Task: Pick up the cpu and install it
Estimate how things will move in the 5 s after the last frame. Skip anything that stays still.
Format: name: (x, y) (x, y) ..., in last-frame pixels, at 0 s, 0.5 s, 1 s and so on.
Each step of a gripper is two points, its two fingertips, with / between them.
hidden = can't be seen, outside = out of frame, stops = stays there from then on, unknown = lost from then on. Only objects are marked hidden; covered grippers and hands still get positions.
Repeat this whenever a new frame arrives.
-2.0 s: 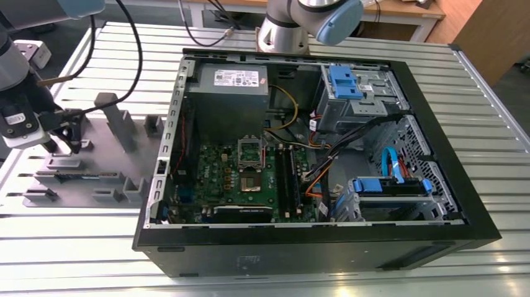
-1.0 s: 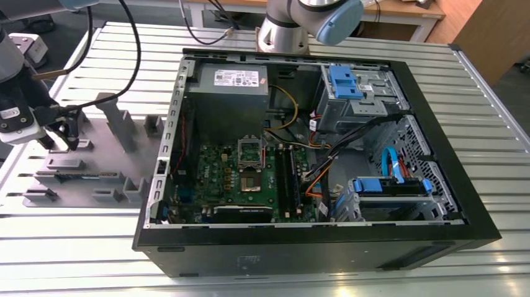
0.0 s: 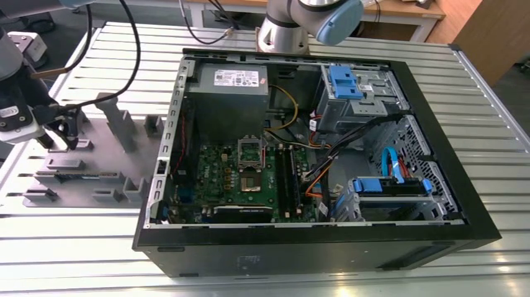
silver square CPU: (59, 144) (58, 143) (55, 140) (52, 136) (50, 133) (47, 130) (44, 127) (43, 125) (41, 123) (39, 121) (37, 120)
gripper: (79, 153)/(58, 153) (78, 152)/(57, 152) (77, 150)/(55, 150) (73, 146)/(51, 146) (70, 143)/(48, 143) (67, 139)/(44, 139) (65, 137)/(42, 136) (65, 136)/(41, 136) (64, 136)/(41, 136) (62, 133)/(38, 133) (58, 129)/(34, 129)

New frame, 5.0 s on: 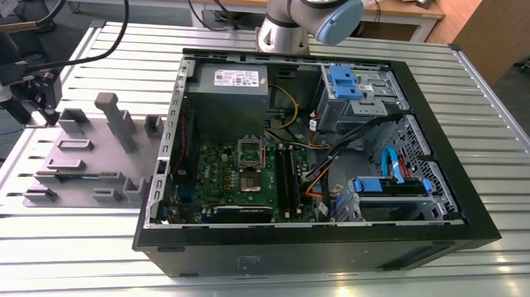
silver square CPU: (37, 120) (34, 115) (31, 111) (28, 109) (28, 109) (27, 108) (25, 106) (22, 103) (20, 100) stops
gripper: (58, 129)/(34, 129) (55, 125)/(31, 125) (53, 123)/(28, 122) (51, 120)/(26, 120) (50, 120)/(25, 120) (50, 120)/(25, 119) (48, 117)/(23, 117) (45, 114)/(20, 114) (43, 111)/(17, 111) (41, 109)/(15, 109) (40, 107)/(13, 107)

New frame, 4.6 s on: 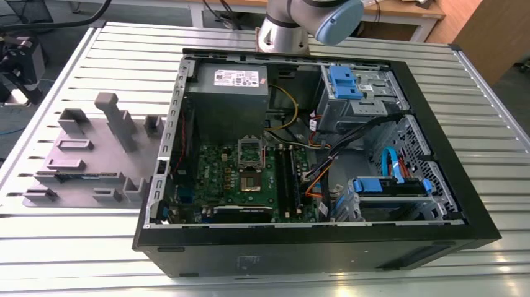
silver square CPU: (17, 97) (18, 97) (18, 96) (18, 96) (20, 96) (18, 94) (16, 91) (13, 86) (11, 84) stops
gripper: (41, 109)/(14, 109) (39, 107)/(13, 107) (39, 107)/(13, 107) (41, 107)/(15, 107) (43, 107)/(17, 107) (42, 106)/(16, 106) (39, 102)/(12, 102) (36, 99)/(8, 98) stops

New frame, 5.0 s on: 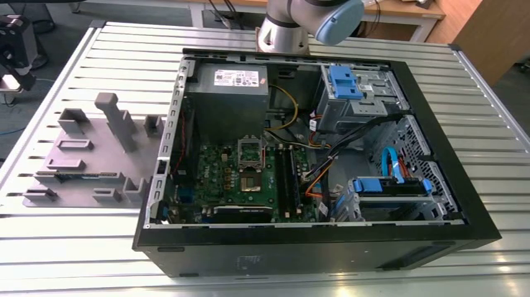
silver square CPU: (9, 83) (12, 83) (16, 83) (22, 83) (28, 83) (34, 83) (40, 83) (46, 84) (52, 84) (58, 84) (65, 85)
gripper: (34, 95)/(6, 95) (36, 96)/(8, 95) (40, 95)/(13, 95) (46, 95)/(19, 95) (52, 95)/(24, 95) (57, 95)/(30, 95) (62, 95)/(35, 95) (67, 95)/(40, 95) (74, 96)/(46, 95) (80, 96)/(53, 95) (87, 96)/(60, 96)

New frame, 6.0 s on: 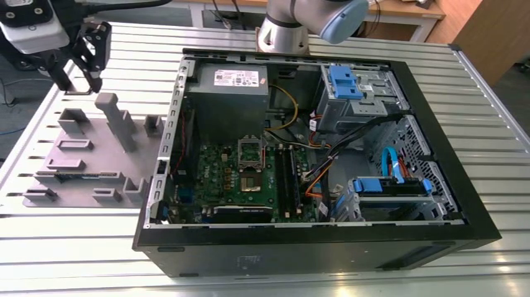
silver square CPU: (79, 86) (84, 86) (89, 86) (94, 87) (98, 87) (102, 87) (104, 87) (107, 87) (109, 87) stops
gripper: (100, 96)/(73, 96) (105, 96)/(78, 96) (110, 96)/(83, 96) (114, 96)/(88, 96) (118, 96)/(92, 96) (122, 96)/(96, 96) (126, 96)/(99, 96) (127, 96)/(101, 96) (127, 96)/(101, 96) (130, 96)/(104, 96) (133, 96)/(107, 96)

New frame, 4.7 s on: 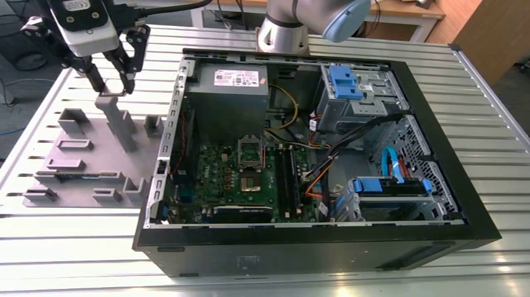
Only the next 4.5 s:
silver square CPU: (113, 87) (113, 86) (113, 86) (114, 86) (116, 86) (118, 86) (119, 86) (125, 86) (131, 86) (136, 87)
gripper: (132, 96)/(105, 96) (133, 96)/(107, 96) (132, 96)/(106, 95) (132, 95)/(106, 95) (132, 95)/(106, 95) (135, 95)/(108, 95) (139, 95)/(113, 95) (144, 95)/(118, 95) (150, 95)/(124, 95) (156, 95)/(130, 95)

